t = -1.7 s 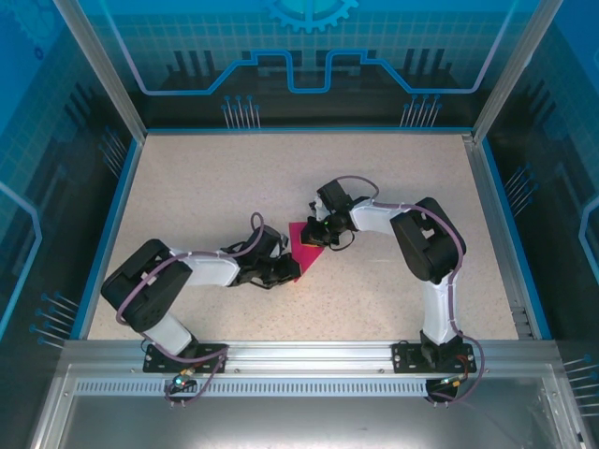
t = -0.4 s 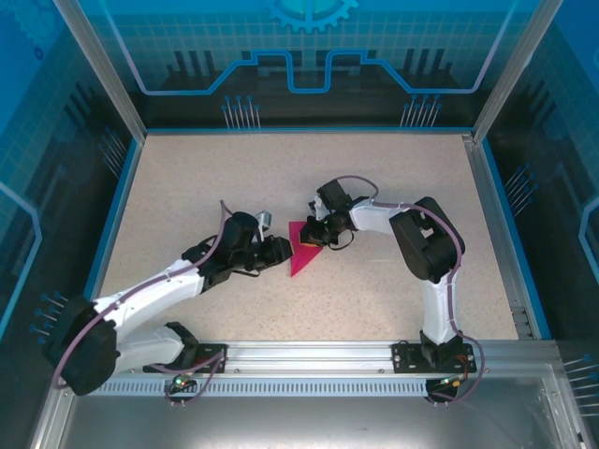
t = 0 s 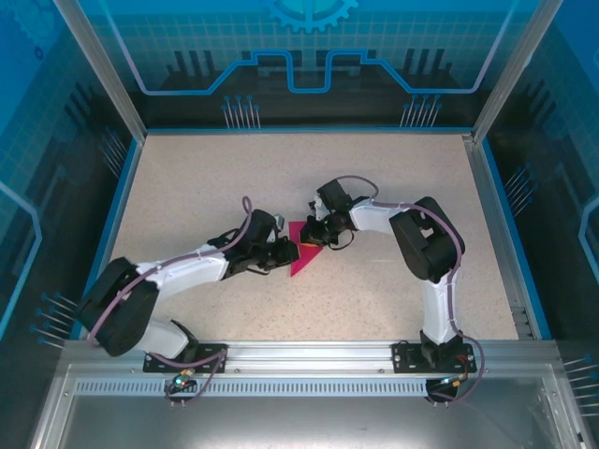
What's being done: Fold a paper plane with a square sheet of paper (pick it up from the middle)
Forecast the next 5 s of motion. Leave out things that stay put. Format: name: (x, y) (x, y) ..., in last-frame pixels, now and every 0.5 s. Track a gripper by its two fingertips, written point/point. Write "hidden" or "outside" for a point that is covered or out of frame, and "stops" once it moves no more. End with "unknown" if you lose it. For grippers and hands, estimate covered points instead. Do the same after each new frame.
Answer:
robot's left gripper: (294, 256)/(298, 255) (302, 249)/(303, 249) (300, 256)/(301, 255) (299, 266)/(300, 266) (295, 281)/(296, 281) (299, 254)/(300, 254) (299, 257)/(300, 257) (296, 266)/(297, 266) (290, 283)/(290, 283) (277, 255)/(285, 252) (282, 253)/(291, 249)
robot's right gripper: (302, 243)/(303, 244) (301, 243)/(303, 244) (302, 243)/(303, 244) (301, 243)/(303, 244) (301, 243)/(303, 244) (301, 243)/(302, 243) (301, 243)/(302, 243) (301, 243)/(302, 244) (300, 243)/(301, 243) (300, 223)/(308, 225) (306, 234)/(315, 237)

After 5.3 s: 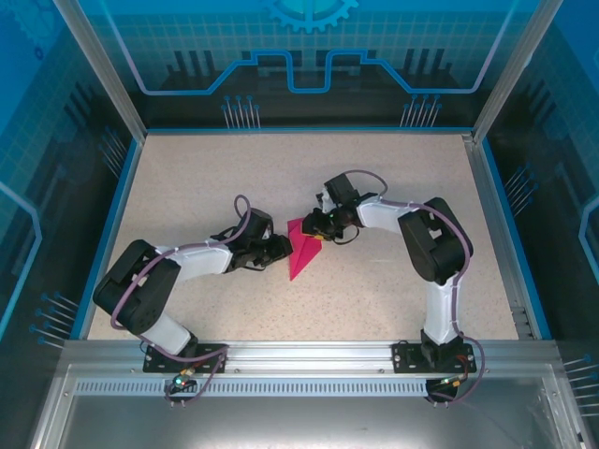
pink folded paper: (302, 243) (302, 242) (297, 216) (294, 208) (292, 206) (293, 209) (283, 208) (264, 210) (264, 222) (271, 227) (271, 227)
robot's left gripper: (281, 254)/(289, 249) (275, 250)/(285, 241) (277, 236)/(289, 219) (284, 233)/(292, 219) (288, 223)/(291, 217) (286, 221)/(288, 218) (281, 224)/(282, 224) (249, 224)/(251, 224) (264, 234)/(272, 235) (248, 225)/(272, 216) (218, 247)/(240, 229)
robot's right gripper: (303, 233)/(310, 236) (298, 235)/(298, 235) (297, 204)/(298, 204) (294, 200)/(294, 201) (292, 198)/(293, 198) (292, 202)/(293, 202) (307, 196)/(316, 203) (342, 214)/(360, 221) (356, 219)/(375, 228) (325, 223)/(344, 226) (256, 240)/(267, 238)

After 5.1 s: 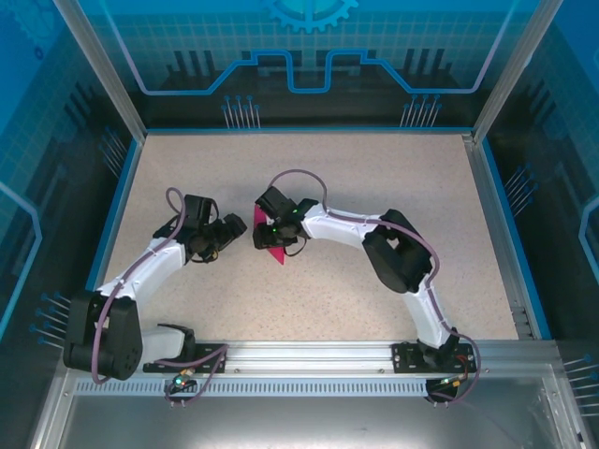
pink folded paper: (271, 227) (277, 234) (291, 237) stops
robot's left gripper: (219, 247)/(240, 229) (224, 245)/(245, 227) (230, 248)/(251, 230) (243, 250)/(264, 233) (261, 251)/(279, 236) (276, 256)/(291, 243) (283, 249)/(292, 241) (285, 244)/(293, 237) (287, 242)/(287, 242) stops
robot's right gripper: (259, 243)/(270, 242) (274, 250)/(283, 247) (294, 250)/(302, 246) (294, 244)/(302, 242) (299, 243)/(307, 243) (301, 239)/(308, 241) (302, 239)/(308, 241) (302, 238)/(308, 241) (302, 239)/(309, 241) (305, 245)/(315, 237) (297, 268)/(305, 255)

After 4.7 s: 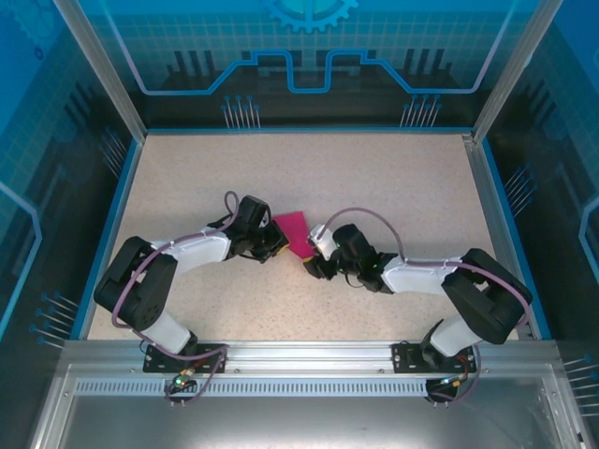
robot's left gripper: (286, 245)/(287, 245) (285, 245)/(286, 245) (284, 243)/(287, 240) (261, 233)/(270, 222) (267, 237)/(274, 229) (270, 239)/(277, 233) (274, 240)/(279, 235) (277, 240)/(282, 236) (280, 243)/(284, 240) stops
robot's right gripper: (306, 260)/(315, 250) (296, 264)/(303, 253) (294, 248)/(295, 246) (299, 247)/(301, 245) (294, 251)/(295, 250) (289, 249)/(290, 249) (292, 250)/(292, 250) stops

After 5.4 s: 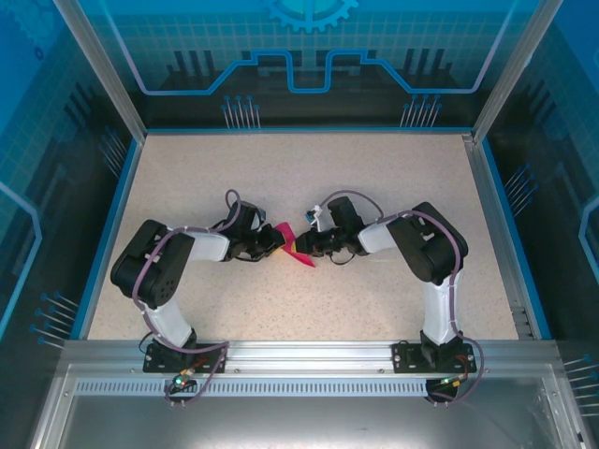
robot's right gripper: (293, 250)/(295, 250) (299, 251)/(303, 253) (304, 257)/(306, 257) (305, 262)/(307, 262) (307, 266)/(310, 266) (308, 263)/(312, 263) (308, 261)/(314, 261) (308, 259)/(311, 259) (307, 265)/(309, 265) (307, 267)/(310, 267) (303, 260)/(308, 260)

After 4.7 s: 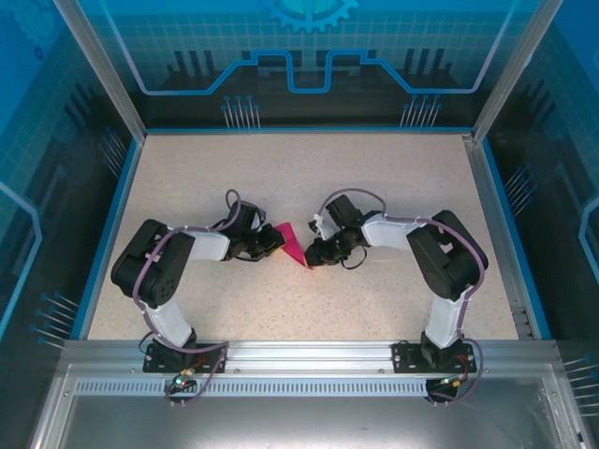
robot's right gripper: (306, 265)/(310, 264) (302, 257)/(306, 257) (302, 258)/(303, 258) (302, 264)/(304, 264) (303, 266)/(305, 267) (307, 272)/(308, 272) (306, 257)/(311, 257) (289, 260)/(292, 260) (290, 263)/(292, 263) (291, 265)/(293, 265) (296, 270)/(298, 270)

